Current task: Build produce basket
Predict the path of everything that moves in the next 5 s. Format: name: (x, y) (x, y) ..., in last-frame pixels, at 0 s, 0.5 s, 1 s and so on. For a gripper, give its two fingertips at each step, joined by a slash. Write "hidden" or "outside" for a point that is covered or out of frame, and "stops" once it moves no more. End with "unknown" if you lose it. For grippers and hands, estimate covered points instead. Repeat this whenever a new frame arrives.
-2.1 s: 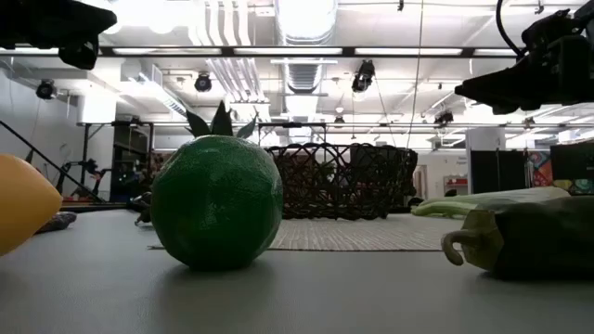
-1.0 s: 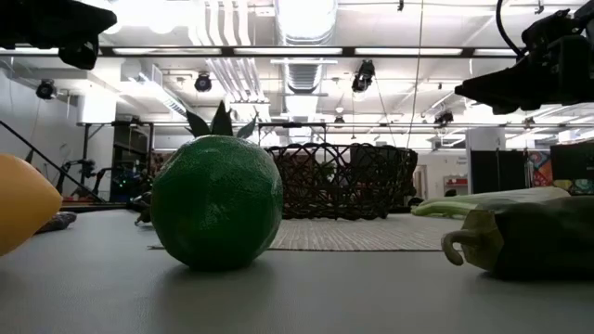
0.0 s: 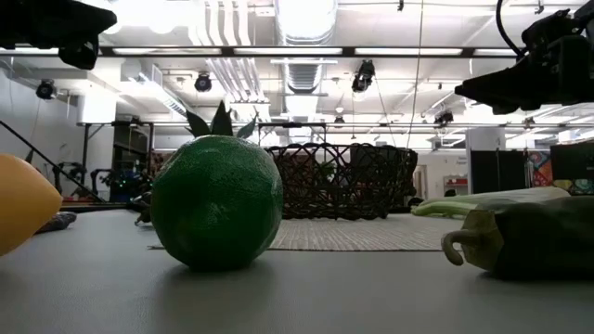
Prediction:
robot's left gripper: (115, 25)/(114, 24) (115, 25)/(114, 25) (115, 25)/(114, 25) (114, 4)/(114, 4) outside (151, 7)/(151, 7) (176, 35)/(176, 35) (176, 121)/(176, 121) (157, 157)/(165, 159) (166, 169)/(177, 180) (170, 178)/(179, 193)
robot's right gripper: (455, 103)/(450, 105) (455, 103)/(450, 105) (455, 103)/(450, 105) (451, 95)/(448, 99) (451, 88)/(448, 98) stops

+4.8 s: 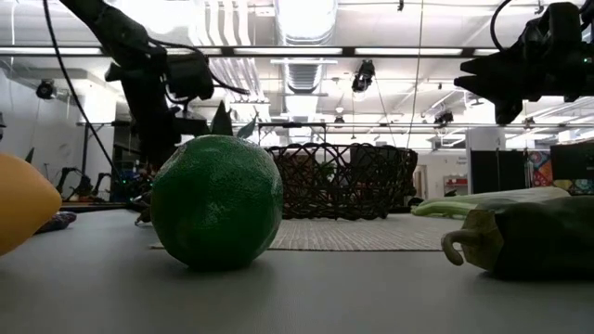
red bell pepper: hidden hidden hidden (163, 182) (215, 92) (255, 28) (281, 27) (292, 50) stops
robot's left gripper: (166, 174)/(175, 189) (169, 183)/(178, 199) (171, 187)/(176, 197) (157, 173)/(163, 178) (198, 97)/(202, 85) (241, 25)/(239, 3) (268, 37)/(265, 14) (277, 62)/(275, 38) stops
robot's right gripper: (450, 85)/(447, 95) (450, 85)/(447, 95) (450, 85)/(447, 95) (451, 88)/(448, 98) (454, 83)/(449, 92) (444, 25)/(440, 33) (406, 15)/(406, 23) (356, 25)/(358, 35) (321, 54)/(326, 55) (286, 49)/(294, 51) (285, 49)/(292, 53)

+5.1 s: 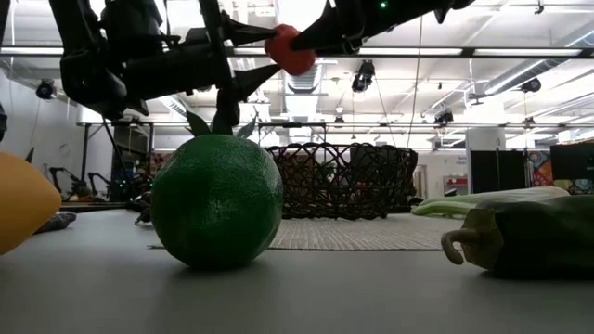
red bell pepper: (291, 50) (321, 71) (321, 138) (322, 175) (322, 188) (321, 193) stops
robot's left gripper: (275, 63)/(273, 33) (266, 38)/(259, 4) (256, 17)/outside (256, 17)/outside (256, 17)/outside (256, 17)/outside (256, 16)/outside (263, 14)/outside (256, 16)/outside (201, 56)/outside (71, 56)/outside
robot's right gripper: (288, 49)/(294, 55) (317, 66)/(324, 74) (317, 139)/(331, 147) (310, 170)/(326, 175) (311, 183)/(329, 186) (309, 183)/(330, 187) (314, 152)/(334, 158) (333, 64)/(344, 82) outside/(353, 35) outside/(364, 60) outside/(375, 65)

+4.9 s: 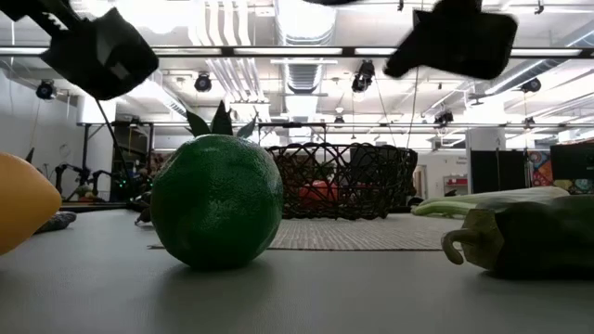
green lime: (217, 202) (217, 202) (232, 201) (247, 199) (279, 147) (316, 82) (335, 40) (326, 32) (312, 54) (295, 97) (314, 138)
robot's left gripper: (89, 63)/outside (38, 94)/outside (53, 96)/outside (69, 64)/outside (79, 64)/outside (89, 56)/outside (120, 18)/outside (153, 1)/outside outside stops
robot's right gripper: outside/(377, 68) (276, 55)/(355, 118) (210, 105)/(298, 139) (200, 157)/(293, 180) (217, 179)/(289, 191) (239, 108)/(289, 131) (321, 19)/(339, 32) (317, 22)/(327, 21) (304, 48)/(313, 43) (276, 104)/(288, 100) (304, 127)/(320, 129)

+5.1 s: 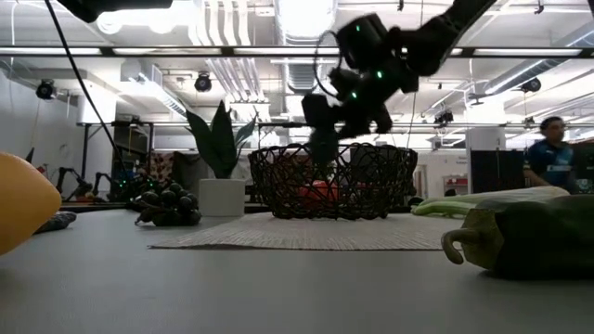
green lime: (323, 147) (352, 167) (352, 192) stops
pale green celery stalk: (491, 202) (491, 202) (491, 202) (491, 202) (491, 202) (491, 202) (491, 202) (491, 202) (493, 202) (492, 196) (469, 162)
robot's left gripper: (167, 0)/outside (167, 1)/outside (167, 1)/outside outside outside outside outside outside outside outside outside
robot's right gripper: (314, 137)/(330, 138) (339, 156)/(355, 154) (337, 160)/(361, 158) (333, 131)/(357, 132) (356, 86)/(375, 97) (426, 124)/(447, 122) (464, 161)/(489, 151) (465, 192)/(493, 183) (476, 211)/(503, 203) (485, 208)/(496, 205) (456, 139)/(460, 138)

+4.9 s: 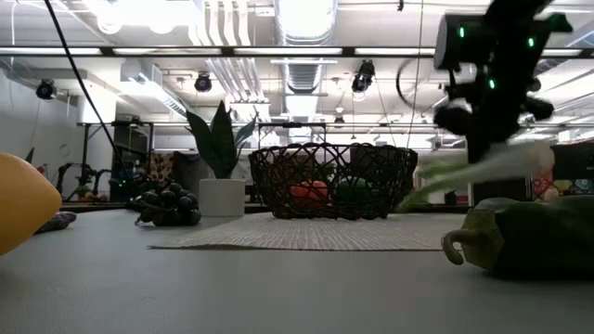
pale green celery stalk: (478, 173) (435, 118) (391, 64) (352, 20) (331, 16) (316, 22) (311, 27) (304, 34) (296, 43) (292, 45) (285, 40)
robot's left gripper: outside outside outside outside outside (287, 5)/outside (291, 2)/outside (294, 8)/(298, 2) (283, 20)/(287, 14) (279, 18)/(283, 12) outside
robot's right gripper: (465, 158)/(471, 156) (435, 66)/(438, 67) (383, 19)/(385, 23) (342, 18)/(342, 23) (316, 0)/(315, 6) (300, 1)/(300, 7) (298, 7)/(298, 13) (296, 10)/(296, 40) (276, 16)/(283, 52) (282, 11)/(286, 45) outside/(282, 6)

